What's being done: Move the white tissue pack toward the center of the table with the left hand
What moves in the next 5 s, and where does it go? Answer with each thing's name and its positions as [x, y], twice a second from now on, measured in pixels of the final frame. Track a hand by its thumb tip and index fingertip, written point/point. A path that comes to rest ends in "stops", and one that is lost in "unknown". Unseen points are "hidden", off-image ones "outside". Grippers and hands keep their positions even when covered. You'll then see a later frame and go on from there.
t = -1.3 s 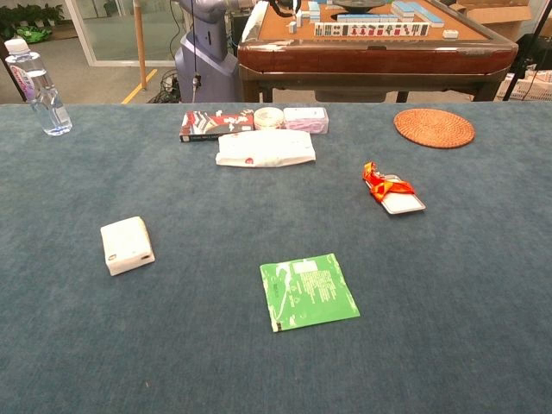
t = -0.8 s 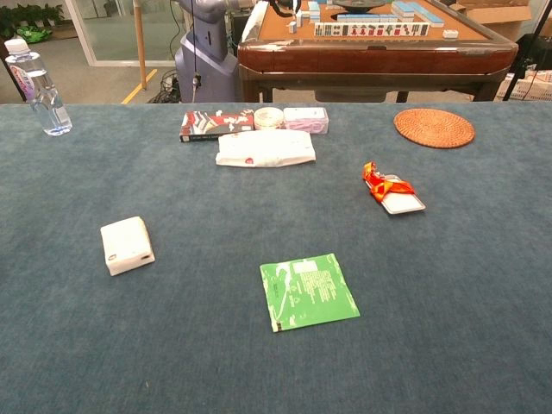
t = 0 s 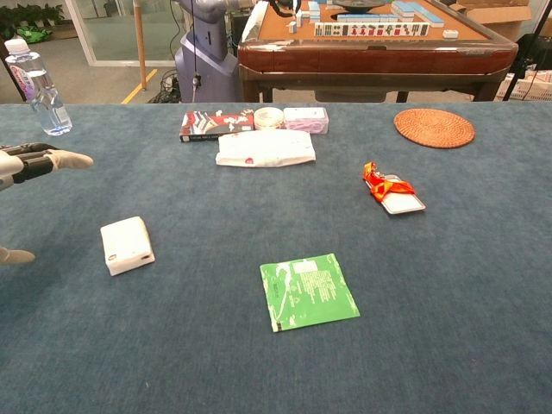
small white tissue pack: [128, 246] [128, 246] [128, 246] [128, 246] [147, 235] [164, 223] [179, 210] [187, 204] stops
left robot hand: [34, 257]/[92, 162] [54, 251]/[108, 163] [79, 255]/[130, 170] [97, 250]/[145, 166] [125, 240]/[170, 159] [147, 229]/[190, 152] [167, 216]/[207, 142] [188, 211]/[226, 136] [153, 205]/[194, 131] [142, 202]/[183, 130] [159, 204]/[198, 134]

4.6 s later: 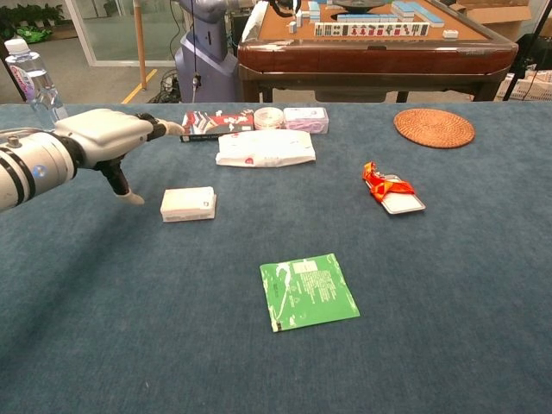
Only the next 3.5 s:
small white tissue pack: [188, 204] [189, 204] [214, 201] [236, 196] [251, 193] [256, 194] stops
left robot hand: [143, 202]/[184, 131] [165, 204]/[203, 135] [191, 204]/[231, 135] [215, 200]/[256, 130] [236, 198]/[277, 128] [248, 201]/[293, 124] [139, 185]/[186, 98] outside

